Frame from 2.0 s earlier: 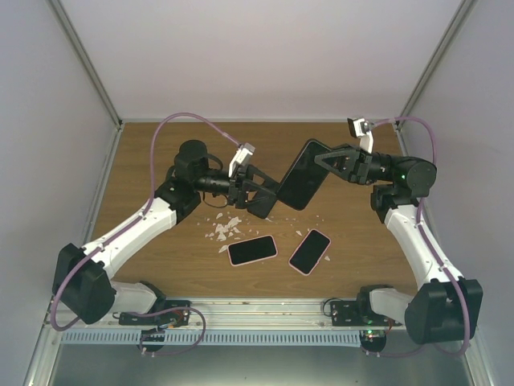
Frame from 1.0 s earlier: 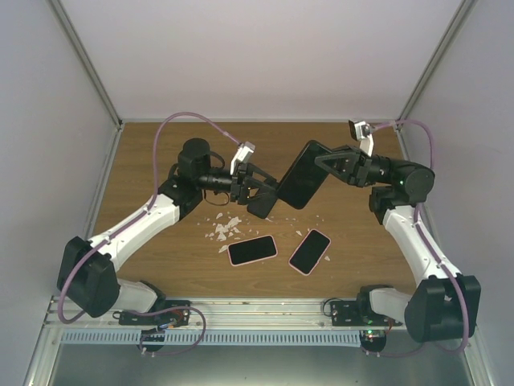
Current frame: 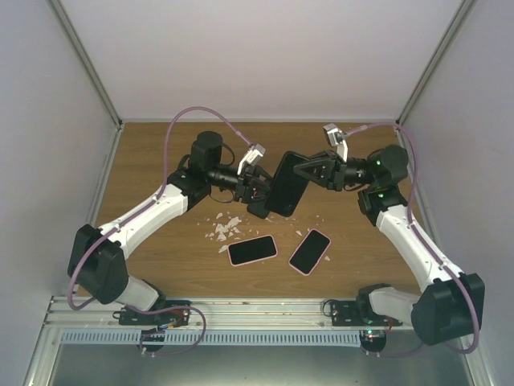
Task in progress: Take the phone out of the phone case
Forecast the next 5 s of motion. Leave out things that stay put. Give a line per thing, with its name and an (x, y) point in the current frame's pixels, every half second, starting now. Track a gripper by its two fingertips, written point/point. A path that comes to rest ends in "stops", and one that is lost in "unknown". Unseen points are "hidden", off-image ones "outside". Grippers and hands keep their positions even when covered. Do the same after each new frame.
black phone case: (288, 183) (284, 185) (280, 179) (273, 170) (263, 167) (257, 170) (254, 174) (253, 174) (252, 174) stops
black smartphone: (288, 183) (284, 185) (280, 179) (273, 169) (263, 166) (257, 170) (254, 174) (254, 174) (253, 174) stops
robot's left gripper: (281, 188)/(280, 195) (281, 191)/(281, 195) (278, 190)/(278, 191) (269, 178)/(269, 178) (259, 173)/(260, 171) (253, 178)/(254, 176) stops
robot's right gripper: (293, 170)/(292, 168) (286, 171)/(285, 170) (283, 166)/(282, 165) (290, 150)/(291, 142) (281, 153)/(296, 137) (257, 176)/(267, 156) (248, 188)/(255, 170) (250, 184)/(256, 170) (251, 182)/(255, 171) stops

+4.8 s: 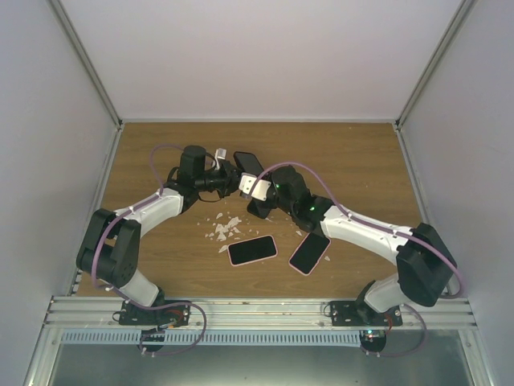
black phone case: (251, 171) (248, 170) (240, 170) (220, 162) (198, 147) (185, 152) (183, 158) stops
black smartphone: (251, 171) (249, 170) (249, 167) (250, 165) (250, 168) (249, 169) (248, 170) (251, 161) (269, 124) (268, 104) (255, 103)
robot's left gripper: (252, 178)/(253, 176) (251, 177)/(252, 175) (245, 178)/(246, 176) (219, 170)/(221, 169) (195, 154)/(197, 154) (182, 158)/(183, 157) (175, 163)/(181, 162) (164, 153)/(182, 150) (161, 124)/(179, 119) (167, 109)/(177, 105) (202, 111)/(207, 107)
robot's right gripper: (254, 180)/(256, 174) (255, 176)/(256, 172) (253, 175)/(254, 172) (258, 168)/(259, 165) (259, 172)/(260, 169) (257, 174)/(258, 171) (256, 174)/(257, 171) (257, 163)/(258, 161) (273, 131)/(275, 129) (278, 113)/(279, 111) (260, 124)/(261, 122)

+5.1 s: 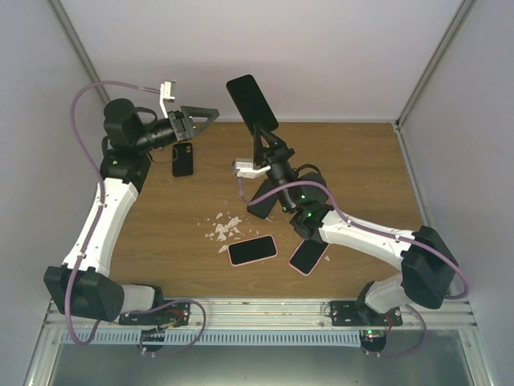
black smartphone: (252, 105) (239, 117) (235, 115) (228, 118) (203, 132) (188, 168) (185, 183) (181, 197) (180, 202) stops
robot's left gripper: (212, 116)/(216, 112) (226, 120)/(230, 115) (232, 121)/(234, 117) (226, 120)/(227, 120) (202, 133)/(203, 133) (187, 172)/(188, 171) (179, 195)/(180, 195) (178, 202)/(179, 202) (177, 203)/(180, 202) (166, 198)/(180, 194) (174, 166)/(195, 173)
robot's right gripper: (257, 126)/(258, 125) (243, 137)/(244, 135) (239, 136)/(240, 135) (236, 141)/(238, 134) (254, 137)/(270, 113) (276, 134)/(302, 106) (279, 141)/(306, 114) (281, 144)/(307, 117) (280, 145)/(305, 118) (280, 145)/(306, 118) (288, 146)/(316, 120)

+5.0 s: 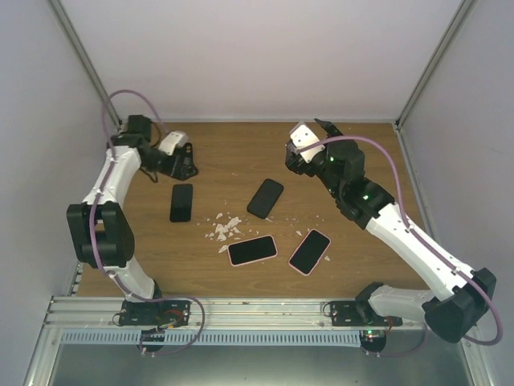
black smartphone with black case: (265, 198) (265, 198) (265, 198) (265, 198) (265, 197) (264, 196) (265, 197) (268, 204) (266, 206) (262, 209) (259, 210)
robot's left gripper: (177, 165)/(198, 172) (229, 170)/(249, 185) (254, 193)/(273, 212) (253, 197)/(272, 215) (247, 196)/(267, 212) (251, 191)/(270, 207) (256, 191)/(271, 206) (258, 197)/(263, 220) (253, 199)/(263, 221) (254, 198)/(263, 216) (248, 203)/(252, 223)
robot's right gripper: (289, 146)/(317, 120) (310, 147)/(341, 124) (311, 155)/(341, 132) (310, 155)/(339, 132) (310, 156)/(338, 132) (308, 157)/(336, 132) (311, 156)/(340, 133) (309, 157)/(337, 134) (307, 158)/(335, 135) (312, 158)/(339, 136) (306, 174)/(327, 152)

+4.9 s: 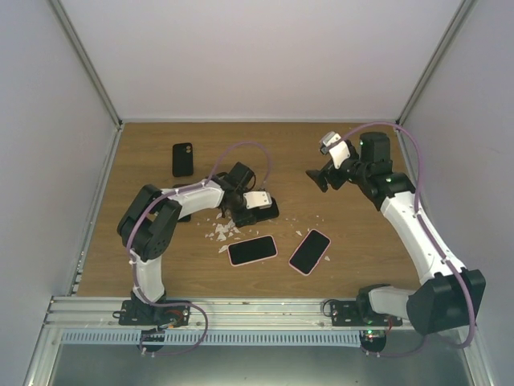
black smartphone with black case: (259, 211) (262, 203) (271, 219) (278, 232) (279, 227) (281, 223) (286, 199) (293, 166) (294, 157) (292, 162) (291, 162)
robot's left gripper: (248, 203)/(254, 223) (254, 190)/(253, 214) (266, 203)/(256, 226) (274, 216)/(259, 234) (278, 216)/(260, 231) (278, 214)/(261, 229) (277, 173)/(269, 203) (252, 116)/(265, 154) (254, 125)/(257, 151) (268, 133)/(271, 155) (270, 127)/(275, 141)
robot's right gripper: (307, 172)/(329, 150) (298, 183)/(314, 162) (291, 201)/(298, 187) (280, 220)/(284, 208) (277, 233)/(279, 226) (278, 229)/(279, 227) (286, 199)/(287, 197) (299, 161)/(300, 159) (300, 163)/(300, 160) (296, 168)/(296, 166) (295, 168)/(295, 166)

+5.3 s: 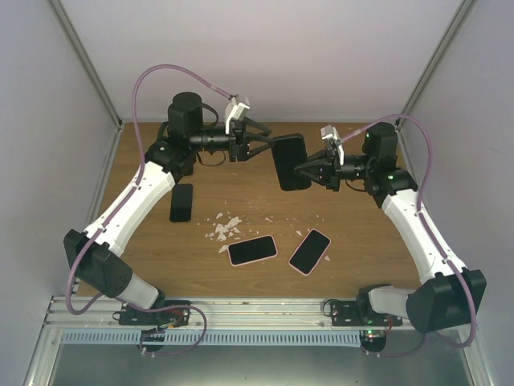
black smartphone with black case: (291, 162) (289, 173) (289, 168) (292, 149) (293, 147) (292, 156) (290, 164) (289, 173) (293, 168) (298, 163) (300, 160)
robot's left gripper: (269, 131)/(273, 141) (256, 134)/(259, 139) (254, 137)/(256, 149) (278, 152)/(278, 166) (293, 160)/(293, 162) (289, 176)/(289, 178) (287, 183)/(287, 185) (286, 179)/(285, 186) (272, 169)/(273, 179) (276, 174)/(277, 183) (276, 173)/(276, 179)
robot's right gripper: (295, 169)/(295, 167) (294, 179)/(293, 177) (295, 174)/(294, 171) (295, 156)/(294, 154) (295, 154)/(295, 152) (298, 150)/(298, 140) (291, 162)/(292, 155) (292, 156)/(292, 154) (305, 144)/(305, 143) (307, 142)/(306, 141) (308, 140)/(308, 139)

